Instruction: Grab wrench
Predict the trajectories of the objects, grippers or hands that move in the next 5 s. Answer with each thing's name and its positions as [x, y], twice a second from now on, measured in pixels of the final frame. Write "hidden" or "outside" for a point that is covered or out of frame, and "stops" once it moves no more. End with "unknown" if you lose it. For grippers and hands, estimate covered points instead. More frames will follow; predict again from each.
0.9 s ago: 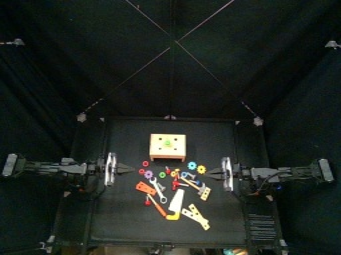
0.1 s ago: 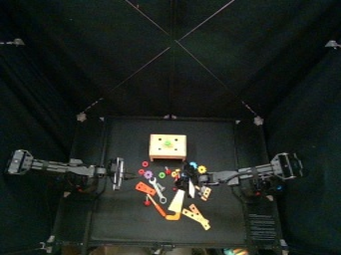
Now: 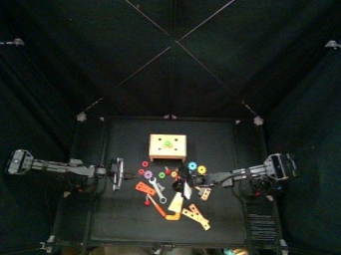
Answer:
gray toy wrench: [158, 191] [158, 191] [158, 191] [158, 191] [158, 191] [158, 190] [158, 190] [159, 189] [161, 187] [162, 186] [167, 175]
robot's right gripper: [174, 189] [165, 199] [162, 201] [163, 195] [161, 197] [161, 197] [160, 195] [160, 194] [163, 192] [165, 191] [176, 176]

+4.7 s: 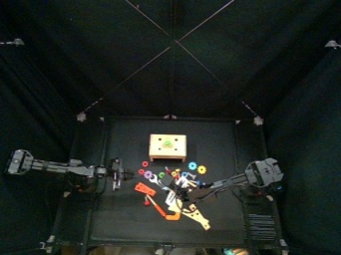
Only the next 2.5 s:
gray toy wrench: [163, 185] [170, 169] [177, 153] [181, 144] stops
robot's left gripper: [135, 176] [135, 176] [134, 171] [133, 158] [131, 152] [131, 151]
robot's right gripper: [168, 189] [179, 169] [181, 158] [186, 147] [185, 146] [186, 150]

